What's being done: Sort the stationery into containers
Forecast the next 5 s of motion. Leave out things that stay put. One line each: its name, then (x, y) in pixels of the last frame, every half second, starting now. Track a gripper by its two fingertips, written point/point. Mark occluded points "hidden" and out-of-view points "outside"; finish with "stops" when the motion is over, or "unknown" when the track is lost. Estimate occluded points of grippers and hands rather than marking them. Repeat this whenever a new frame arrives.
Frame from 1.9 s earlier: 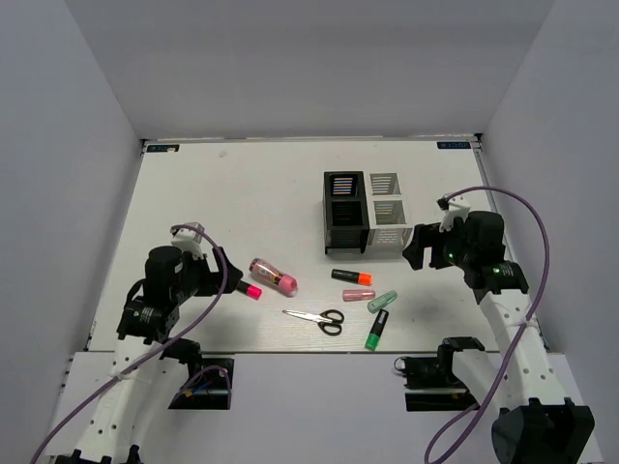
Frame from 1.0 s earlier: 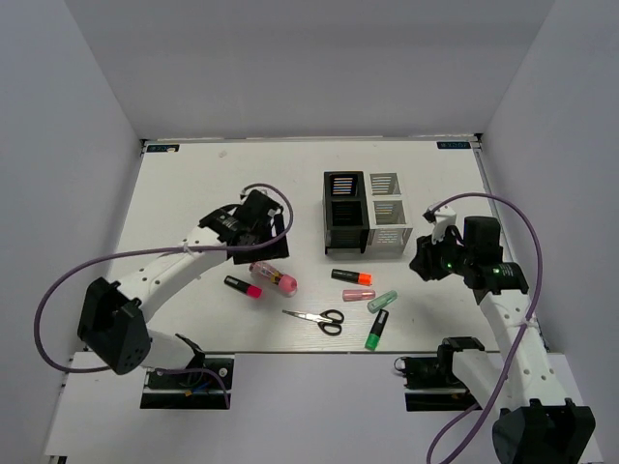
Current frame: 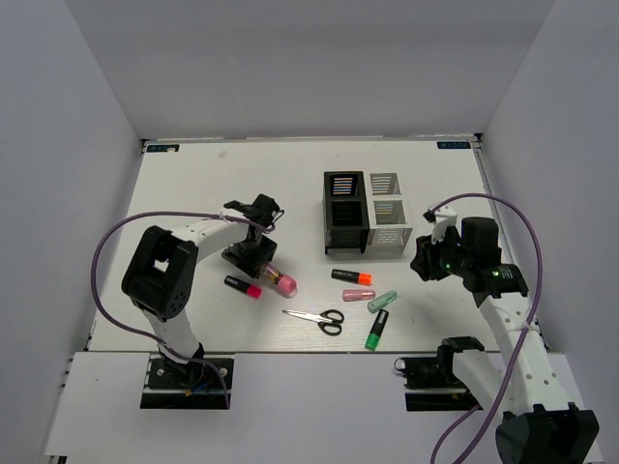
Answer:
clear pencil tube with pink cap: (274, 276) (274, 275) (300, 192) (338, 177) (347, 163) (346, 170) (345, 181) (346, 186) stops
robot's left gripper: (256, 276)/(267, 261) (258, 273)/(269, 259) (285, 180)/(304, 174) (336, 156)/(355, 163) (350, 132)/(369, 140) (347, 142)/(366, 149) (337, 160)/(356, 166) (339, 161)/(339, 161) (226, 273)/(237, 264) (233, 295)/(241, 288) (236, 294)/(245, 284)
robot's right gripper: (411, 264)/(422, 259) (411, 264)/(422, 259) (415, 262)/(417, 262) (412, 263)/(419, 260) (412, 264)/(419, 260) (412, 264)/(419, 261) (409, 265)/(422, 259) (415, 262)/(415, 262) (407, 270)/(412, 268) stops

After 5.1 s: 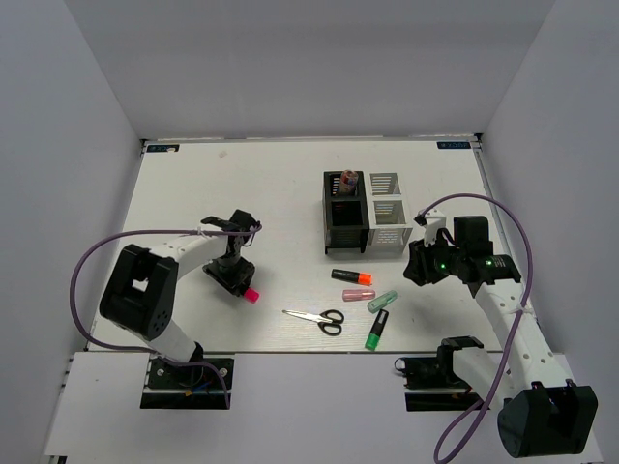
black highlighter with pink cap: (242, 288) (243, 287) (316, 205) hidden hidden (345, 230) (343, 228) (342, 228) (342, 228) (342, 228) hidden
black highlighter with orange cap: (351, 276) (351, 276) (351, 276) (351, 276) (351, 276) (351, 276) (351, 276) (351, 276) (351, 277) (350, 285) (340, 271)
robot's left gripper: (237, 295)/(245, 285) (240, 291)/(247, 285) (316, 200)/(325, 201) (357, 199)/(365, 204) (347, 198)/(359, 205) (346, 201)/(346, 201) (207, 265)/(241, 264) (201, 279)/(234, 277) stops
robot's right gripper: (405, 273)/(415, 268) (400, 275)/(419, 266) (407, 272)/(409, 271) (407, 272)/(409, 271) (397, 278)/(418, 265) (392, 280)/(396, 274) (364, 296)/(366, 275) (354, 281)/(359, 260) (351, 286)/(354, 269) (350, 289)/(351, 281) (344, 282)/(344, 274)

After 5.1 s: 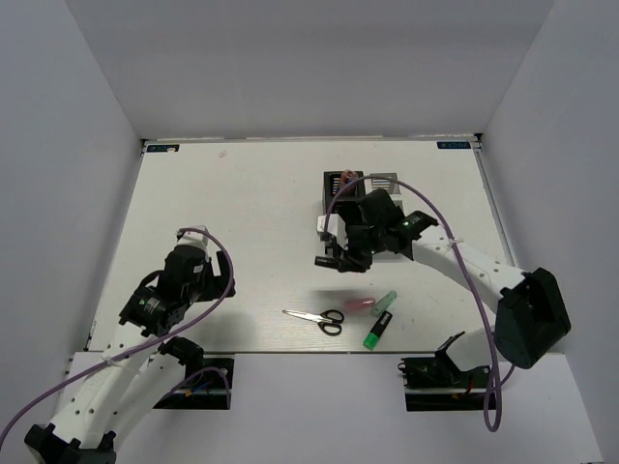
black highlighter with orange cap: (337, 264) (335, 205) hidden hidden hidden (348, 227) stops
black highlighter with green cap: (378, 331) (378, 331) (378, 331) (378, 331) (378, 331) (378, 331) (378, 331) (378, 331) (376, 330) (372, 329) (362, 305)
robot's left gripper: (199, 283)/(232, 280) (199, 284)/(231, 280) (200, 285)/(232, 281) (200, 285)/(232, 281) (201, 284)/(232, 281) (251, 280)/(251, 280) (339, 297)/(343, 300) (366, 312)/(382, 324) (369, 317)/(385, 327) (373, 321)/(381, 326) (359, 315)/(367, 322)
robot's right gripper: (338, 269)/(338, 261) (356, 198)/(357, 188) (370, 196)/(367, 188) (367, 207)/(362, 200) (362, 211)/(354, 200) (353, 205)/(359, 175) (396, 245)/(396, 245) (419, 250)/(419, 250) (420, 252)/(420, 252) (421, 250)/(423, 250) (415, 251)/(429, 248)

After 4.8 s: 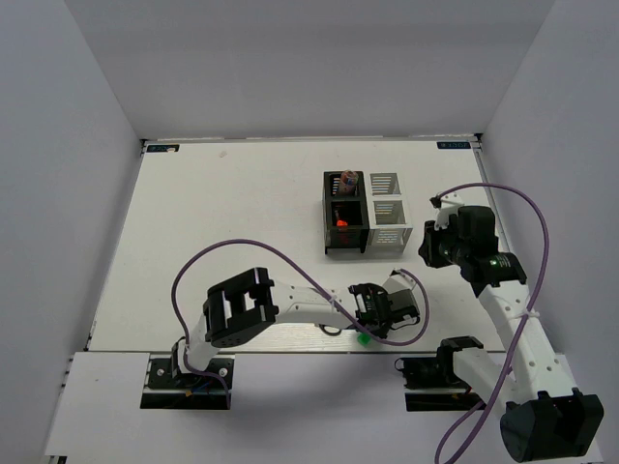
black highlighter with green cap: (371, 329) (351, 276) (347, 225) (348, 206) stops
robot's left gripper: (371, 320)/(379, 326) (350, 261)/(359, 266) (355, 205)/(363, 210) (351, 180)/(359, 184) (350, 185)/(361, 189) (352, 191)/(352, 191) (261, 233)/(290, 243) (253, 289)/(265, 293) (336, 301)/(340, 306) (341, 307)/(345, 313) (333, 302)/(337, 307)
robot's right gripper: (420, 250)/(424, 250) (419, 254)/(419, 254) (412, 257)/(412, 257) (409, 259)/(409, 259) (408, 260)/(409, 260) (404, 262)/(404, 262) (370, 305)/(369, 303) (349, 289)/(351, 282) (405, 275)/(412, 268) (410, 277)/(418, 271) (409, 278)/(417, 271)

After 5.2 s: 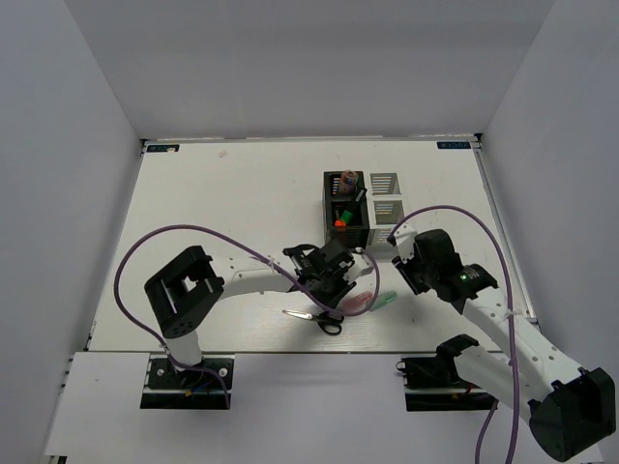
black-handled scissors: (318, 319) (319, 319) (320, 319) (318, 313) (347, 237) (386, 156) (382, 139) (384, 152) (385, 167) (389, 189) (390, 188)
robot's left gripper: (331, 301)/(335, 307) (330, 308)/(334, 314) (335, 307)/(336, 308) (325, 304)/(325, 305) (346, 162)/(346, 162) (382, 138)/(383, 138) (378, 121)/(378, 121) (381, 139)/(382, 139) (383, 152)/(383, 152) (383, 156)/(384, 156) (352, 156)/(374, 165)
robot's right gripper: (409, 278)/(417, 272) (409, 279)/(418, 272) (409, 278)/(418, 271) (405, 280)/(421, 268) (412, 275)/(412, 275) (412, 280)/(412, 280) (411, 281)/(411, 281) (410, 281)/(410, 281) (410, 282)/(410, 282) (410, 282)/(411, 281) (388, 321)/(390, 297)

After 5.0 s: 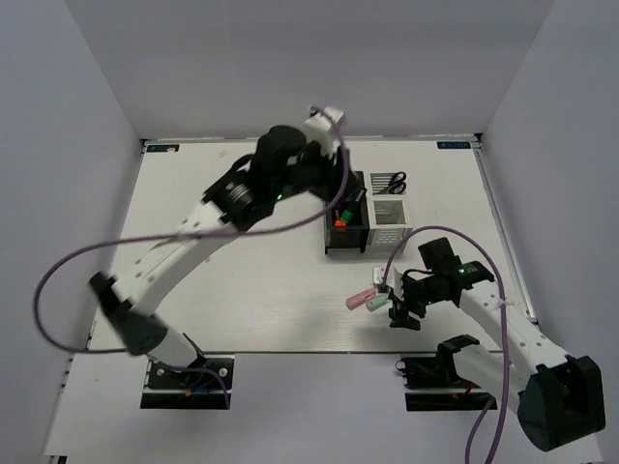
translucent green case: (381, 301) (381, 301) (380, 300) (382, 286) (392, 244) hidden hidden hidden (380, 220) stops
robot's left gripper: (343, 175)/(356, 181) (249, 294)/(251, 296) (249, 298)/(251, 300) (249, 299)/(251, 300) (249, 301)/(258, 306) (249, 300)/(259, 307) (248, 300)/(259, 308) (267, 303)/(267, 303) (345, 284)/(357, 293) (360, 275)/(373, 285) (363, 282)/(369, 287)
robot's right gripper: (389, 324)/(388, 299) (386, 300)/(383, 285) (386, 305)/(381, 292) (381, 302)/(379, 297) (395, 229)/(395, 222) (412, 192)/(412, 186) (399, 208)/(396, 203) (394, 204)/(394, 204) (410, 251)/(410, 251) (414, 263)/(414, 263) (418, 261)/(418, 261)

